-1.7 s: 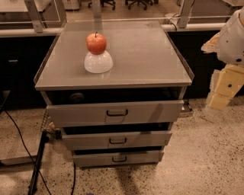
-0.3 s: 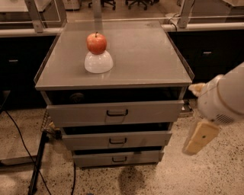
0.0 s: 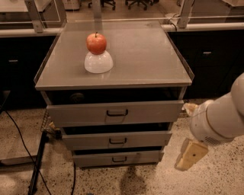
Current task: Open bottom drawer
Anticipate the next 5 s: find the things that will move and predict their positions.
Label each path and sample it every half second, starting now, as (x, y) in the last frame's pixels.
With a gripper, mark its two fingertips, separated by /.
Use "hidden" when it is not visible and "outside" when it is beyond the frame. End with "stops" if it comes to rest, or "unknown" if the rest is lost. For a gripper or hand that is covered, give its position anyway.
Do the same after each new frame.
robot gripper with yellow fingers: (184, 105)/(178, 169) (183, 110)/(178, 173) (179, 120)/(175, 179) (175, 133)/(170, 187) (170, 147)/(165, 193) (163, 152)/(159, 193) (156, 157)/(153, 193) (148, 162)/(146, 193) (144, 166)/(143, 193) (144, 167)/(143, 193) (144, 161)/(141, 193)

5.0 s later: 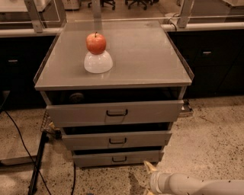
robot gripper with yellow fingers: (144, 161)/(141, 193) (146, 153)/(142, 189) (148, 149)/(143, 183) (148, 147)/(143, 180) (147, 148)/(141, 179) (146, 148)/(139, 177) (143, 148)/(136, 176) (140, 149)/(134, 175) (136, 149)/(132, 176) (136, 149)/(132, 177) (135, 149)/(133, 178)

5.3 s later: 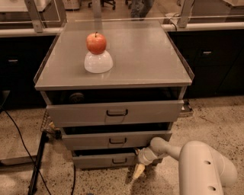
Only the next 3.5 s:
grey drawer with black handle: (118, 159) (118, 160) (118, 161) (119, 162) (119, 163) (119, 167) (119, 169) (119, 171)
robot gripper with yellow fingers: (135, 150)/(134, 179) (136, 150)/(135, 180) (136, 151)/(135, 180) (137, 152)/(136, 181) (137, 154)/(137, 182) (142, 160)/(141, 189) (145, 166)/(146, 193) (146, 168)/(149, 193)

